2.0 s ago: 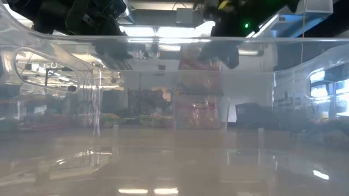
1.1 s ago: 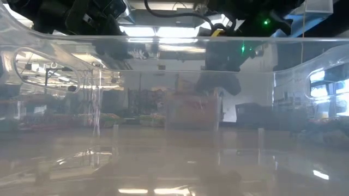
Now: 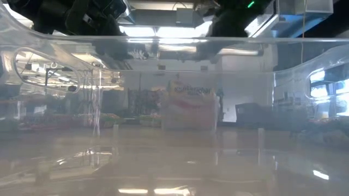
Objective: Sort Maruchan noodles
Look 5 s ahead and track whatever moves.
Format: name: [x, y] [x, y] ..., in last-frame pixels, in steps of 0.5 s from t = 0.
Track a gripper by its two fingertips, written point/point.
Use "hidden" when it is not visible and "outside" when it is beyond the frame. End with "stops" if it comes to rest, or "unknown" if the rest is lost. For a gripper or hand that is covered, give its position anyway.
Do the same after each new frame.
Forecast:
large clear plastic bin: [188, 120] [188, 120] [188, 120] [201, 120] [232, 120] [234, 119] [234, 119] [226, 112] [218, 106] stops
robot's left gripper: [148, 55]/[145, 51] [149, 45]/[145, 38] outside [33, 72]/outside [149, 98]/[146, 94] [129, 84]/[124, 77] [16, 24]/outside [143, 78]/[132, 64] [161, 105]/[161, 103] [149, 79]/[148, 76] [163, 36]/[161, 32]
robot's right gripper: [195, 57]/[196, 54] [279, 40]/[270, 46] [263, 68]/[258, 74] [244, 94]/[241, 98] [257, 103]/[251, 107] [260, 105]/[254, 109] [256, 100]/[250, 105] [268, 105]/[259, 111] [249, 100]/[245, 104] [272, 101]/[267, 104] [318, 64]/[310, 72]

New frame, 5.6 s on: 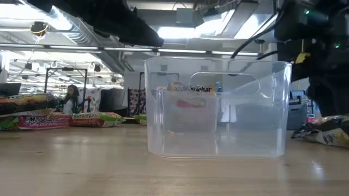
large clear plastic bin: [217, 107] [217, 107] [217, 107] [217, 107] [217, 107] [217, 107] [217, 107] [217, 107] [217, 107] [211, 107] [202, 106]
black Fire Noodle packet: [328, 131] [326, 132] [326, 131] [327, 125] [328, 121] [328, 112] [325, 116] [321, 123] [317, 131] [307, 130] [297, 129]
robot's left gripper: [162, 41]/[157, 37] [164, 44]/[160, 40] [164, 44]/[161, 40] [166, 42]/[163, 38] stops
robot's right gripper: [347, 122]/[333, 126] [335, 115]/[327, 133] [331, 122]/[326, 140] [318, 124]/[317, 125] [313, 105]/[313, 105] [313, 64]/[313, 64] [300, 73]/[298, 77] [313, 82]/[317, 99] [329, 116]/[335, 133] [315, 127]/[316, 140] [309, 127]/[309, 133]

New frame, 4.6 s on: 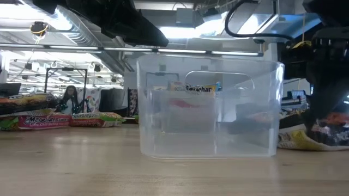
large clear plastic bin: [209, 107] [200, 106] [198, 106] [198, 106] [198, 106] [198, 106] [198, 106] [197, 104] [190, 93] [178, 99] [156, 106]
black Fire Noodle packet: [305, 130] [294, 128] [296, 123] [296, 119] [293, 118] [286, 127] [286, 127] [286, 127] [290, 127] [285, 127] [280, 127]
robot's left gripper: [167, 42]/[164, 38] [168, 42]/[165, 38] [168, 42]/[165, 38] [168, 42]/[165, 38] [168, 42]/[165, 38] [168, 41]/[166, 37] [208, 41]/[209, 36] [268, 77]/[276, 72] [279, 120]/[288, 120] [277, 115]/[286, 114] [272, 101]/[280, 100]
robot's right gripper: [313, 127]/[313, 137] [307, 127]/[307, 132] [303, 119]/[303, 119] [308, 95]/[308, 95] [287, 74]/[287, 75] [285, 63]/[285, 63] [288, 93]/[289, 97] [294, 96]/[293, 100] [291, 95]/[291, 100] [291, 93]/[293, 99] [297, 95]/[297, 107]

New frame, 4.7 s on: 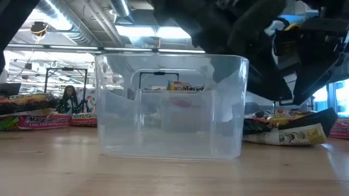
large clear plastic bin: [171, 106] [146, 107] stops
black Fire Noodle packet: [280, 127] [280, 127] [280, 127] [269, 126] [275, 124] [294, 96] [264, 28] [207, 17] [189, 16] [182, 16] [180, 19]
robot's left gripper: [278, 97]/[287, 95] [262, 111]/[270, 111] [260, 114]/[266, 115] [257, 114]/[263, 115] [260, 109]/[266, 110] [228, 39]/[230, 36] [179, 6]/outside outside [170, 10]/outside [172, 23]/[171, 5] [174, 24]/[174, 13]
robot's right gripper: [295, 92]/[295, 100] [293, 108]/[293, 122] [285, 114]/[291, 137] [271, 104]/[273, 134] [273, 112]/[272, 123] [309, 90]/[307, 99] [270, 20]/[266, 29] [218, 10]/[217, 14] [202, 4]/[203, 7] [196, 5]/[197, 8] [194, 1]/[195, 4]

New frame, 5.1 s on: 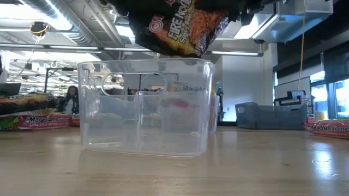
large clear plastic bin: [145, 107] [145, 107] [145, 107] [145, 107] [151, 107] [168, 108] [186, 109] [193, 109] stops
black Fire Noodle packet: [180, 20] [175, 19] [170, 40] [166, 69] [166, 82] [179, 90] [191, 97] [197, 101] stops
robot's left gripper: [174, 23]/[174, 14] [167, 23]/[166, 17] [160, 27]/[156, 25] [161, 58]/[157, 58] [161, 76]/[157, 77] [179, 90]/[178, 91] [194, 85]/[195, 84] [196, 83]/[196, 83] [162, 41]/[161, 36] [97, 21]/[94, 13] [80, 55]/[81, 51]
robot's right gripper: outside/[195, 4] outside [252, 7]/[245, 21] [255, 25]/[250, 36] [253, 31]/[248, 41] [260, 41]/[252, 51] [260, 41]/[252, 51] [260, 48]/[252, 57] [260, 47]/[252, 56] [256, 47]/[250, 55] [254, 47]/[248, 55]

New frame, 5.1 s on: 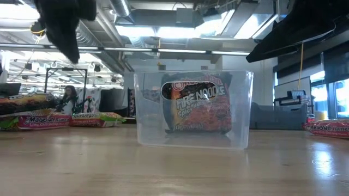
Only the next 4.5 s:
black Fire Noodle packet: [25, 105] [25, 105] [25, 105] [22, 106] [19, 108] [21, 103] [16, 104] [26, 98] [55, 75] [91, 44]
robot's left gripper: [78, 63]/[79, 59] [62, 90]/[58, 87] [79, 95]/[70, 93] [49, 89]/[44, 95] [43, 102]/[40, 114] [44, 90]/[40, 103] [31, 97]/[29, 103] [43, 90]/[43, 90] [73, 53]/[73, 53] [101, 9]/[101, 9]
robot's right gripper: [253, 47]/[248, 55] [251, 40]/[245, 50] [250, 41]/[245, 51] [248, 43]/[244, 51] [247, 57]/[244, 63] [246, 54]/[243, 61] [246, 54]/[243, 61] [244, 51]/[241, 58] [240, 40]/[237, 50] [227, 22]/[228, 35]

